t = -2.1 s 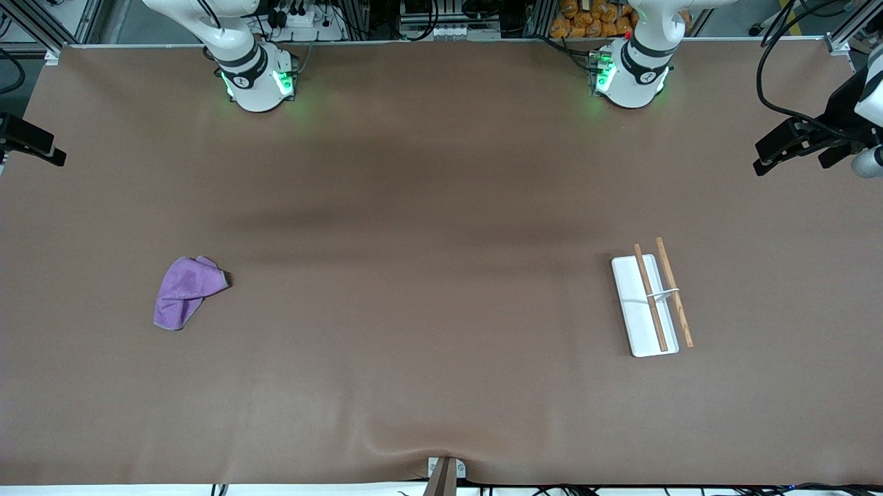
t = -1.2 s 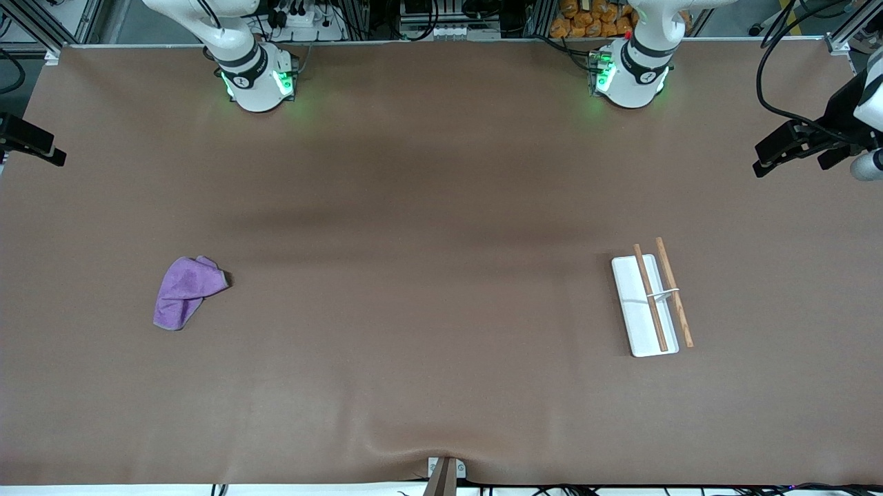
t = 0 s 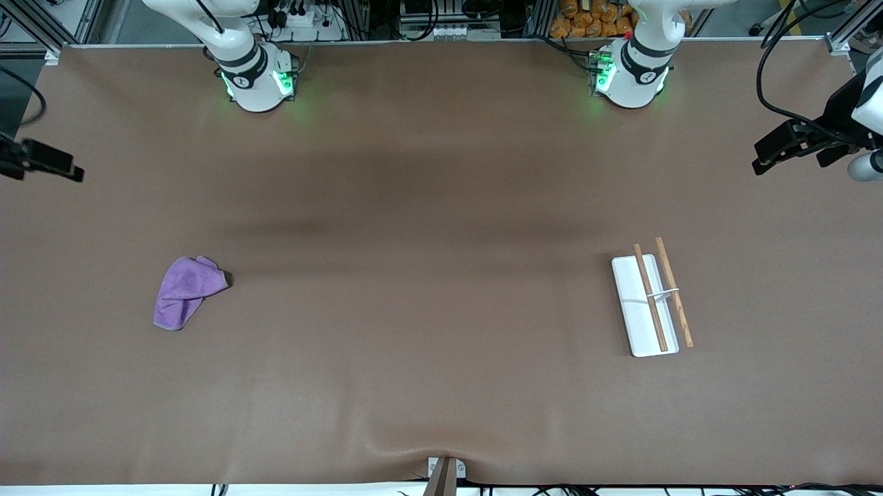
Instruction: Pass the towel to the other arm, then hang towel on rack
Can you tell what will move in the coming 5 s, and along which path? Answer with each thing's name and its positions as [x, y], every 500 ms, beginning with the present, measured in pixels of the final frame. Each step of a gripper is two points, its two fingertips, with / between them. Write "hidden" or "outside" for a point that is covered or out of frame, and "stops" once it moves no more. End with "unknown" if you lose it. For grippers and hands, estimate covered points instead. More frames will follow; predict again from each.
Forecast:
purple towel: [188, 289] [188, 289] [188, 289] [188, 289] [188, 289] [187, 289] [186, 289] [173, 311] [178, 303] [225, 290] [301, 275]
robot's left gripper: [758, 170]/[817, 162] [757, 170]/[816, 162] [758, 170]/[816, 162] [758, 168]/[817, 160] [760, 165]/[819, 157] [760, 164]/[820, 156] [751, 166]/[809, 158] [747, 168]/[804, 160] [738, 181]/[795, 174] [726, 184]/[781, 177] [689, 208]/[735, 198]
robot's right gripper: [27, 176]/[82, 178] [74, 249]/[120, 253] [109, 289]/[148, 297] [136, 296]/[173, 301] [150, 293]/[185, 296] [155, 297]/[185, 299] [172, 294]/[175, 294] [157, 306]/[159, 306] [156, 295]/[159, 295] [206, 283]/[208, 283] [289, 263]/[291, 263]

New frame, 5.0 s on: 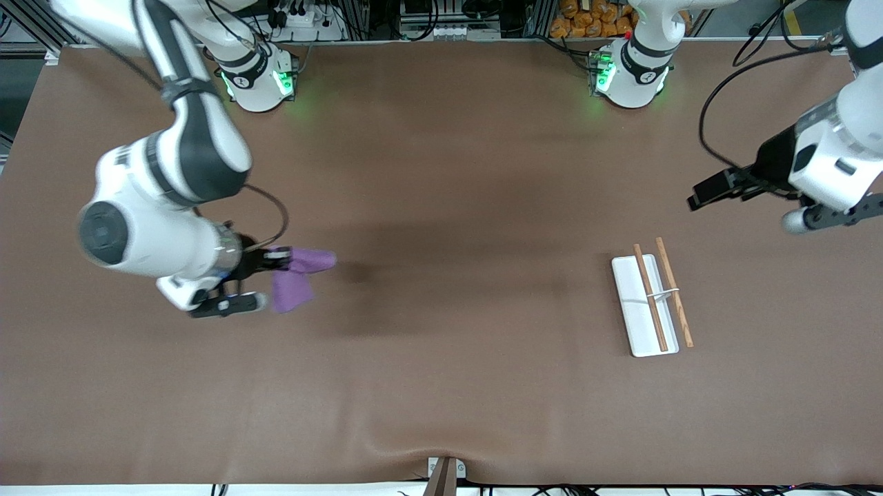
purple towel: [298, 276] [349, 266] [401, 257] [452, 248] [468, 248] [479, 248] [481, 249] [525, 265] [580, 275] [605, 285] [618, 304]
robot's left gripper: [692, 205]/[738, 196] [608, 245]/[647, 227] [541, 265]/[570, 238] [515, 263]/[534, 226] [511, 265]/[520, 223] [512, 257]/[518, 223] [513, 248]/[515, 240] [536, 259]/[537, 258] [611, 269]/[612, 267] [643, 270]/[644, 269] [648, 300]/[649, 300]
robot's right gripper: [284, 265]/[286, 265] [351, 237]/[354, 237] [399, 232]/[402, 232] [446, 230]/[448, 230] [475, 229]/[477, 229] [479, 231]/[481, 231] [486, 231]/[488, 231] [484, 233]/[490, 233] [430, 245]/[466, 251] [331, 261]/[375, 263] [190, 265]/[235, 264]

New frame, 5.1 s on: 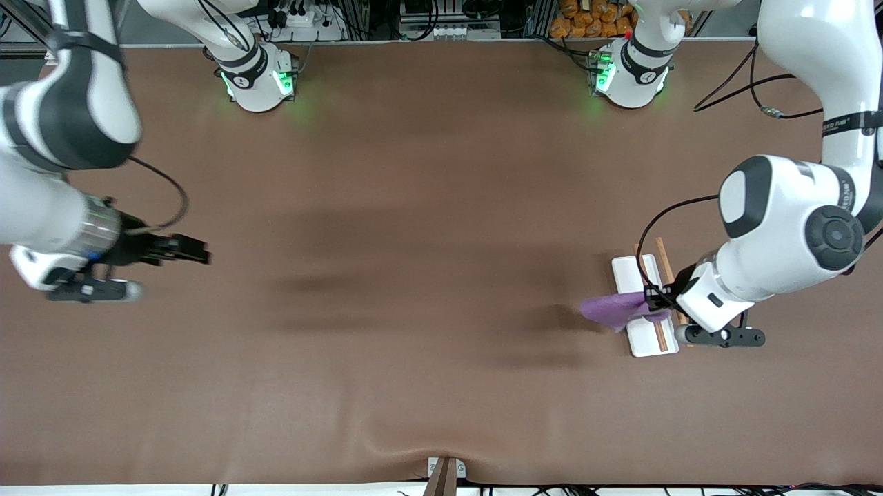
purple towel: [621, 309] [624, 310] [655, 291] [664, 291] [661, 293] stops
robot's left gripper: [652, 308]/[653, 308] [651, 305]/[652, 306] [694, 291]/[695, 292] [708, 286]/[709, 287] [695, 288]/[696, 288] [691, 289]/[703, 290] [720, 285]/[762, 292] [764, 256]/[815, 260] [788, 211]/[844, 208] [781, 179]/[840, 177] [755, 167]/[814, 165]
robot's right gripper: [160, 260]/[205, 258] [69, 218]/[118, 217] [38, 174]/[90, 178] [37, 171]/[89, 175] [20, 172]/[76, 176] stops

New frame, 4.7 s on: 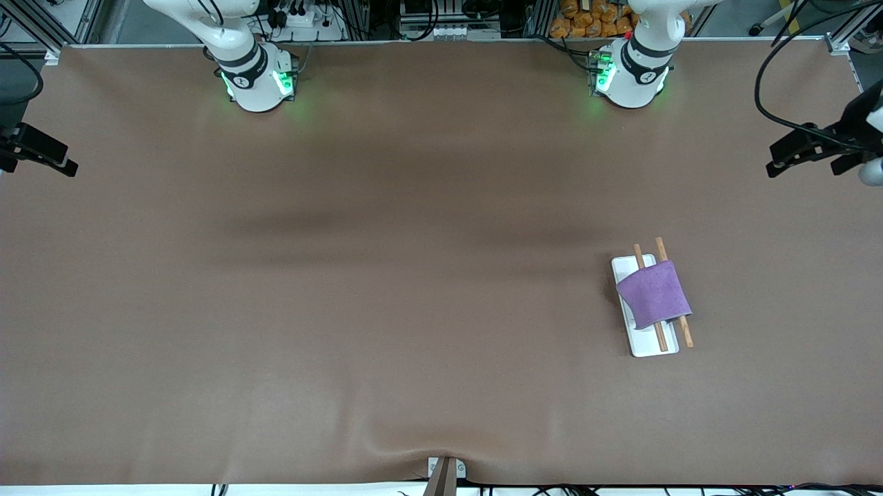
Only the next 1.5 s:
robot's left gripper: [770, 172]/[829, 169] [753, 166]/[811, 164] [772, 171]/[832, 168] [766, 165]/[826, 162]

